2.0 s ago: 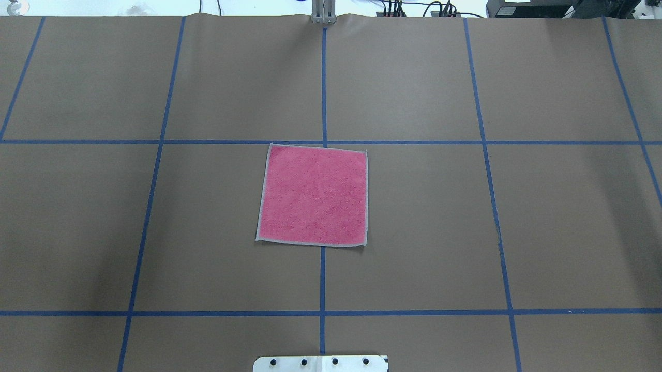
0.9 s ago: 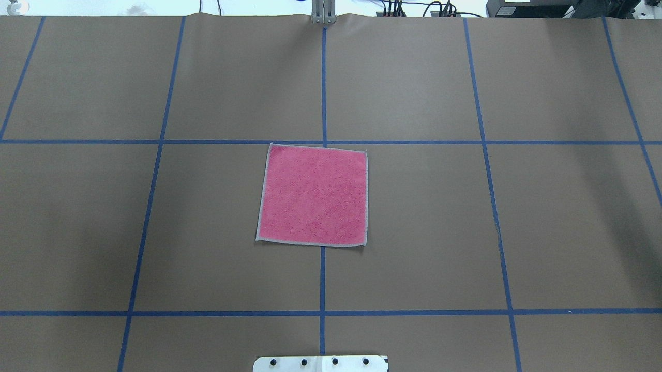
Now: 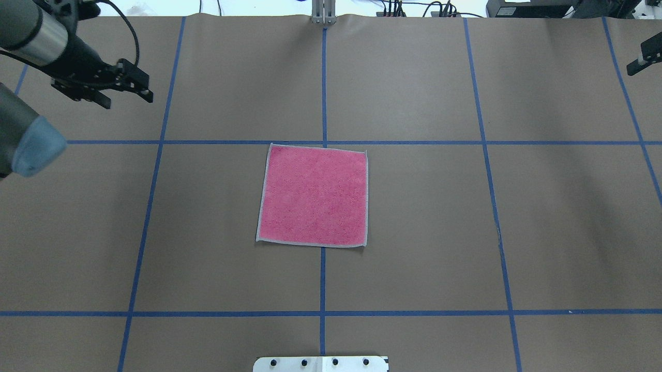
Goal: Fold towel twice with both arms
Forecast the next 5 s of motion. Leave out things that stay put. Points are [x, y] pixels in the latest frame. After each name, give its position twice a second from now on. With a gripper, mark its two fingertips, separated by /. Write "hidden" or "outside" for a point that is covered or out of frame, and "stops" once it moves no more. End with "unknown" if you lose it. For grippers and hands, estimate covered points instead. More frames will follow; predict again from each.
robot's left gripper: [112, 105]/[150, 100] [192, 152]/[226, 134] [227, 205]/[261, 188] [239, 231]/[274, 216] [247, 234]/[279, 221] [253, 233]/[277, 223] [254, 233]/[275, 224] [256, 234]/[276, 225] [258, 234]/[276, 227] [259, 237]/[276, 230] [263, 241]/[276, 236]
robot's right gripper: [631, 72]/outside [588, 93]/[621, 106] [512, 129]/[541, 148] [473, 156]/[502, 172] [452, 170]/[482, 185] stops

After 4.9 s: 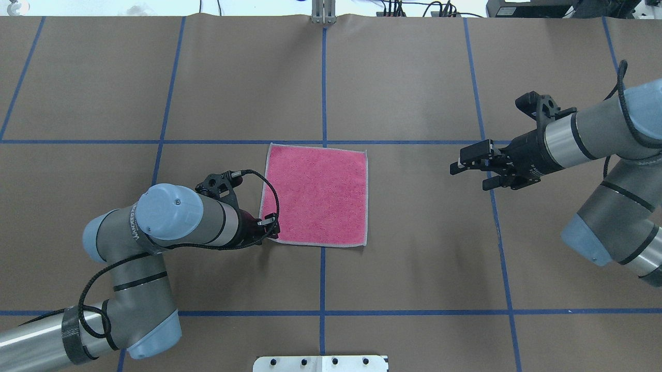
robot's left gripper: [262, 241]/[277, 235] [271, 239]/[272, 239] [272, 239]/[272, 239] [272, 240]/[272, 240] [271, 239]/[271, 239] [271, 239]/[271, 239] [271, 239]/[271, 239] [272, 239]/[272, 239] [272, 239]/[272, 239] [273, 236]/[273, 236] [277, 235]/[277, 235]
robot's right gripper: [451, 171]/[481, 186] [450, 171]/[481, 185] [422, 182]/[453, 197] [383, 194]/[415, 209] [349, 208]/[382, 223] [351, 223]/[379, 234] [350, 233]/[375, 242] [354, 236]/[373, 243] [362, 239]/[363, 240] [361, 234]/[361, 234] [365, 224]/[365, 224]

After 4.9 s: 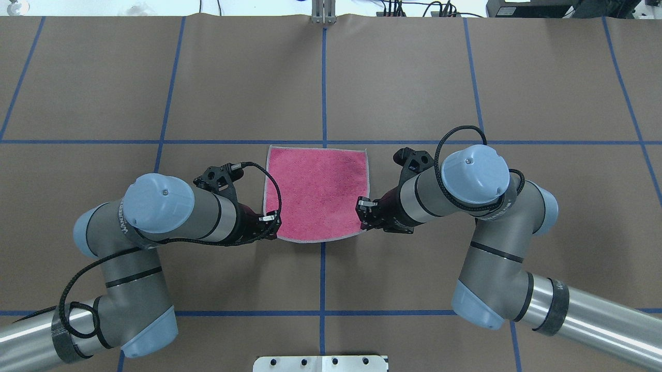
pink and grey towel: [317, 194] [318, 189] [320, 183] [320, 180] [320, 177] stops
robot's left gripper: [276, 235]/[276, 235] [273, 223]/[273, 223] [275, 198]/[275, 198] [274, 178]/[274, 178] [268, 172]/[268, 172] [267, 172]/[267, 172] [275, 168]/[275, 168] [274, 168]/[274, 168] [272, 168]/[272, 168] [273, 168]/[273, 168] [272, 167]/[279, 163]
robot's right gripper: [365, 225]/[365, 225] [367, 215]/[368, 215] [372, 207]/[373, 207] [376, 197]/[377, 198] [362, 186]/[362, 186] [363, 173]/[364, 173] [374, 165]/[374, 165] [370, 164]/[370, 164] [369, 165]/[370, 165] [368, 165]/[368, 166] [363, 163]/[373, 168]

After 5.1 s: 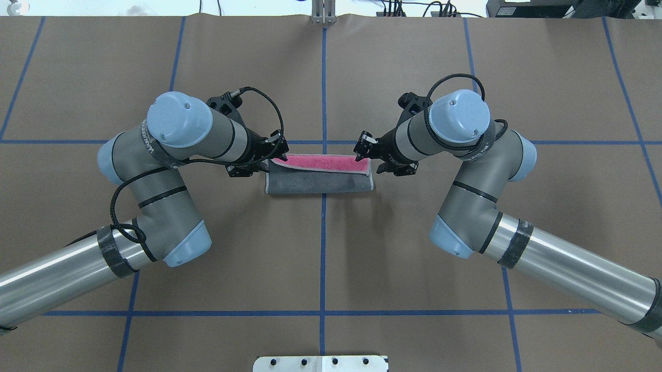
robot's left gripper: [270, 167]/[283, 159] [261, 170]/[291, 150] [268, 170]/[298, 150] [281, 166]/[311, 146] [283, 165]/[312, 145] [281, 165]/[311, 145] [277, 167]/[307, 147] [277, 168]/[306, 148] [276, 167]/[305, 147] [280, 164]/[310, 144] [289, 161]/[318, 142]
robot's right gripper: [360, 160]/[377, 169] [361, 140]/[392, 159] [383, 120]/[415, 139] [397, 117]/[429, 135] [399, 117]/[430, 135] [399, 117]/[430, 135] [399, 117]/[430, 135] [399, 117]/[430, 136] [398, 117]/[429, 135] [398, 116]/[429, 135] [402, 111]/[433, 130]

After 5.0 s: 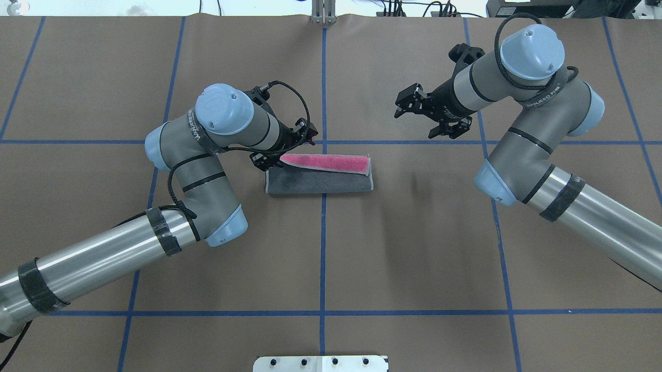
robot's left gripper: [289, 161]/[318, 142] [298, 158]/[327, 138] [312, 162]/[341, 141] [325, 165]/[354, 144] [327, 162]/[355, 141] [330, 159]/[359, 138] [340, 151]/[368, 131] [335, 130]/[363, 107] [302, 95]/[331, 71] [247, 85]/[276, 64] [234, 85]/[264, 65]
robot's right gripper: [402, 111]/[433, 130] [409, 107]/[440, 127] [416, 105]/[447, 124] [420, 104]/[451, 123] [424, 104]/[455, 123] [426, 104]/[457, 123] [429, 100]/[460, 120] [430, 99]/[461, 119] [412, 117]/[444, 135] [377, 148]/[410, 163] [362, 158]/[393, 170]

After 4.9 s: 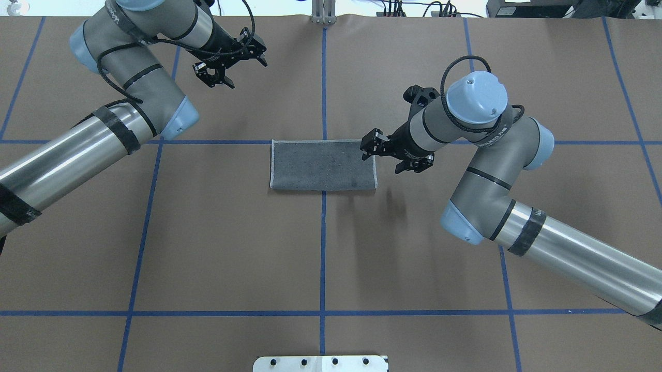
pink and grey towel: [324, 165] [324, 165] [324, 165] [324, 165] [323, 165] [327, 169] [338, 181] [348, 193] [344, 213] [333, 236] [328, 251]
robot's right gripper: [366, 157]/[397, 170] [359, 165]/[386, 175] [360, 171]/[386, 180] [363, 175]/[387, 184] [371, 181]/[375, 183] [380, 169]/[380, 169] [411, 165]/[411, 165] [392, 200]/[392, 200] [346, 256]/[346, 256] [319, 272]/[319, 272] [301, 253]/[323, 263]

